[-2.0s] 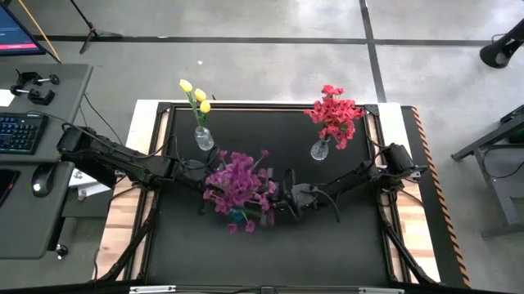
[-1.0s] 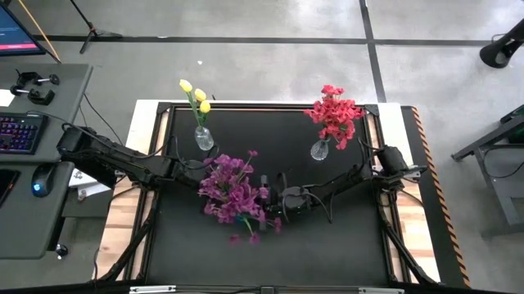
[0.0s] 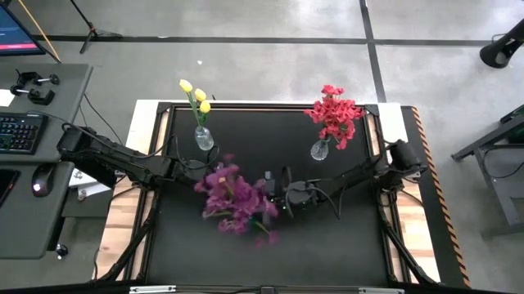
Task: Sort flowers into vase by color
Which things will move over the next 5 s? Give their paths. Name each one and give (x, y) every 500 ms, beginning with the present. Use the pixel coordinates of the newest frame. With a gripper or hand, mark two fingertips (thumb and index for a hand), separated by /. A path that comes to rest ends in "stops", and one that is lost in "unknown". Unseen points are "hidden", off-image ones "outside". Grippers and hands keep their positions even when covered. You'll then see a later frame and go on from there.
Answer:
teal glass vase: (246, 216) (253, 221) (255, 227) stops
purple flower bunch: (237, 200) (241, 200) (246, 198) stops
left gripper: (238, 218)/(249, 207) (240, 219)/(252, 204) (236, 222)/(252, 200) (226, 225)/(241, 200) (221, 230)/(232, 204) (225, 231)/(237, 204) (236, 231)/(247, 205) (243, 231)/(254, 205) (247, 230)/(254, 206) (251, 228)/(253, 207) (254, 225)/(252, 209)
right gripper: (246, 202)/(246, 198) (250, 197)/(250, 193) (250, 195)/(250, 190) (250, 192)/(250, 187) stops

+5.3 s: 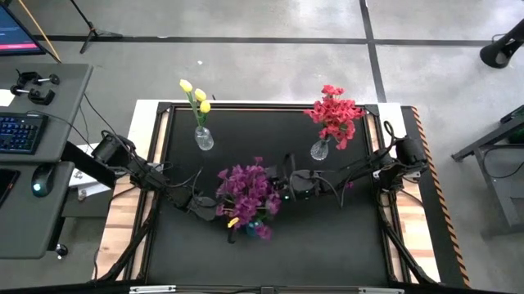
teal glass vase: (253, 227) (253, 229) (252, 227) (244, 218) (239, 214) (235, 213) (229, 219) (230, 216) (234, 210) (238, 204) (236, 198)
purple flower bunch: (247, 196) (244, 196) (243, 193) (242, 192) (238, 189) (235, 187) (237, 191) (236, 187) (235, 183) (234, 180) (228, 176)
single purple flower stem: (265, 196) (265, 191) (265, 188) (266, 188) (268, 182) (272, 171) (283, 145) (285, 138) hidden hidden hidden
left gripper: (256, 224)/(251, 211) (255, 224)/(249, 213) (253, 223)/(247, 211) (248, 217)/(242, 206) (244, 214)/(237, 203) (240, 213)/(233, 201) (236, 218)/(229, 206) (236, 214)/(230, 203) (239, 209)/(232, 197) (241, 204)/(235, 192) (238, 199)/(233, 188)
right gripper: (249, 190)/(249, 186) (250, 181)/(250, 177) (252, 176)/(252, 172) (252, 179)/(252, 175) (251, 173)/(251, 169) (252, 163)/(252, 159) (261, 135)/(262, 131) (256, 123)/(258, 120) (259, 121)/(260, 118) (264, 121)/(265, 118) (278, 120)/(279, 117)

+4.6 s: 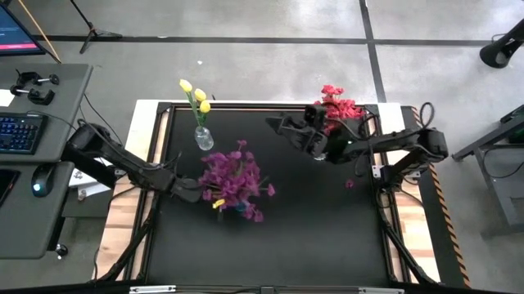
purple flower bunch: (233, 180) (228, 176) (228, 178) (223, 178) (221, 175) stops
left gripper: (242, 203)/(236, 191) (238, 200)/(233, 188) (238, 202)/(234, 189) (231, 205)/(232, 181) (222, 201)/(224, 173) (217, 197)/(218, 169) (204, 189)/(204, 163) (196, 181)/(195, 158) (199, 178)/(197, 158) stops
right gripper: (265, 121)/(266, 118) (279, 120)/(280, 117) (281, 121)/(282, 118) (282, 121)/(282, 118) (282, 121)/(282, 117) (282, 120)/(282, 117) (282, 121)/(282, 117) (282, 125)/(282, 119) (285, 145)/(279, 132) (297, 161)/(291, 150) (314, 165)/(312, 158)

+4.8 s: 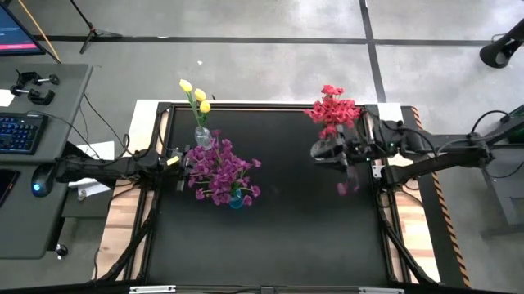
right gripper: (314, 163)/(311, 155) (315, 168)/(313, 161) (316, 172)/(315, 167) (317, 175)/(317, 172) (316, 175)/(316, 172) (315, 175)/(315, 171) (315, 175)/(315, 171) (322, 177)/(322, 174) (334, 173)/(334, 170) stops

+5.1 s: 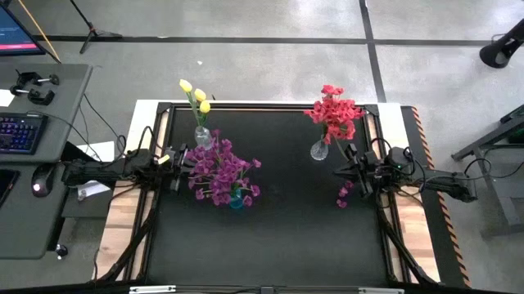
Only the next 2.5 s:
human hand: outside outside (21, 209)/(42, 193) (23, 199)/(40, 184) (25, 189)/(38, 175) (27, 181)/(37, 167)

